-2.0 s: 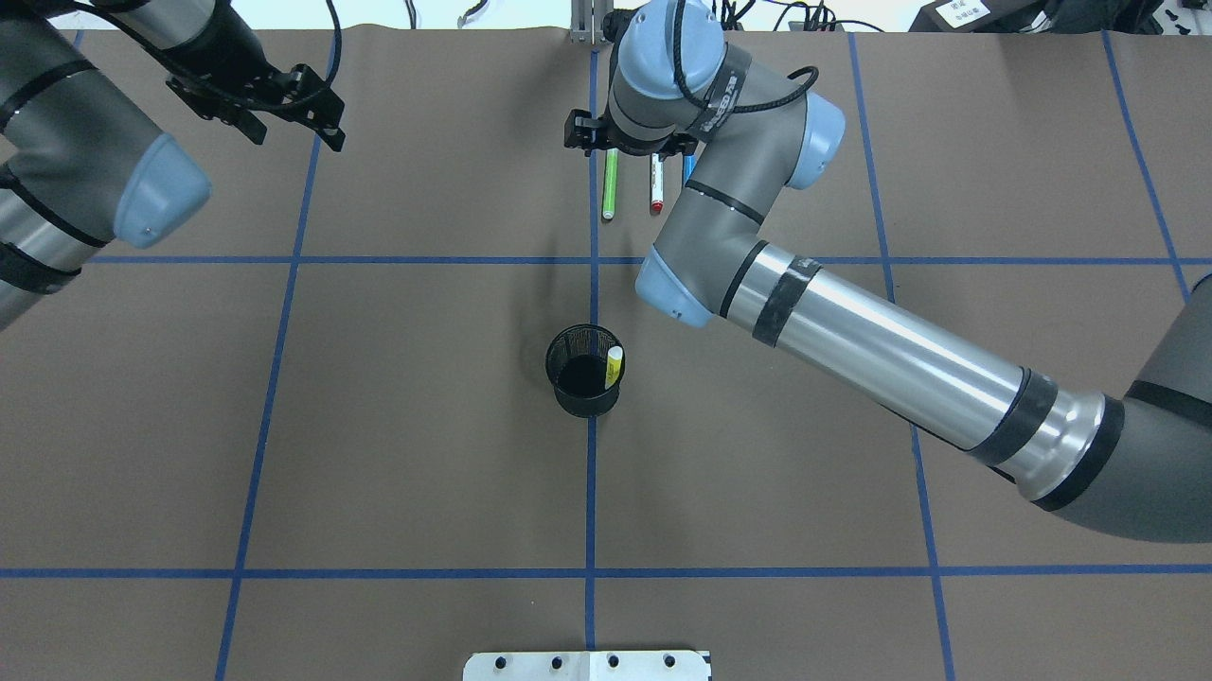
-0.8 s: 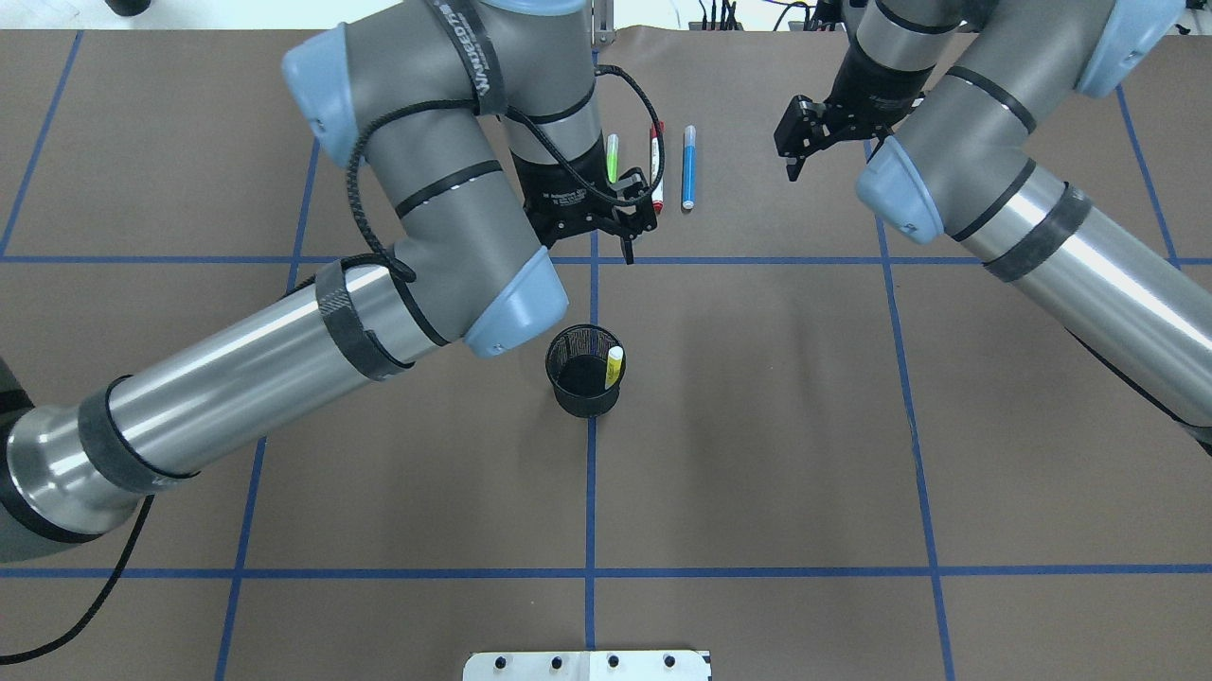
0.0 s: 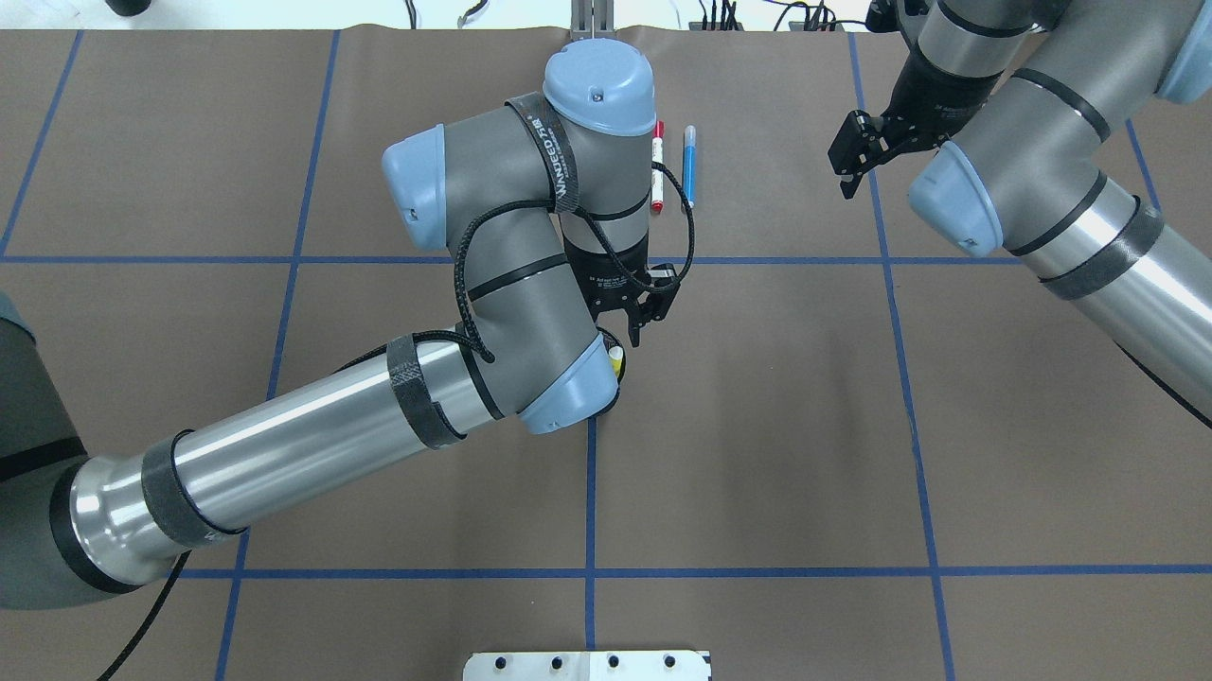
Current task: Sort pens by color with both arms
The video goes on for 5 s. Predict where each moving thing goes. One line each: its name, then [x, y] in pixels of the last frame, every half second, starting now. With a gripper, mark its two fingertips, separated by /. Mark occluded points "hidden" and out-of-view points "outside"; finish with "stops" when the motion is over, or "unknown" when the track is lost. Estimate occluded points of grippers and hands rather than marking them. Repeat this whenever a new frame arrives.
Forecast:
yellow highlighter pen: [612, 373] [612, 373] [611, 371] [598, 329] [557, 268] [526, 171] [525, 119] hidden [553, 144] stops
robot's left gripper: [585, 347]/[633, 338] [595, 354]/[626, 349] [605, 353]/[620, 351] [591, 327]/[607, 324] [547, 268]/[565, 265] [512, 162]/[529, 160] [509, 96]/[522, 94] [540, 114]/[552, 112] [538, 139]/[551, 138] [520, 148]/[576, 145] [441, 148]/[508, 151]
robot's right gripper: [847, 193]/[924, 184] [846, 195]/[923, 186] [844, 194]/[921, 184] [843, 193]/[920, 183] [845, 192]/[922, 182] [845, 191]/[923, 181] [848, 191]/[925, 181] [848, 192]/[925, 183] [851, 193]/[928, 184] [859, 183]/[937, 173] [952, 138]/[1030, 126]

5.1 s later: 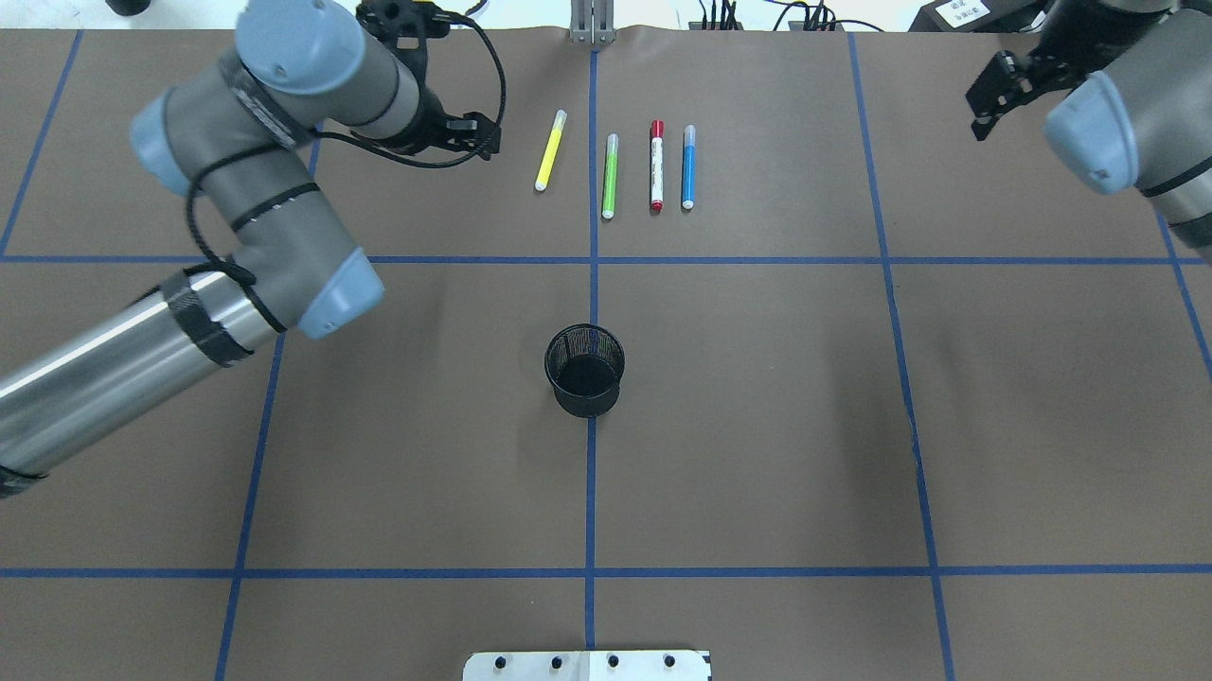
robot's left gripper: [420, 146]/[488, 151] [165, 106]/[249, 134] outside outside outside stops
robot's right gripper: [975, 137]/[1053, 123] [1188, 161]/outside outside outside outside outside outside outside outside stops

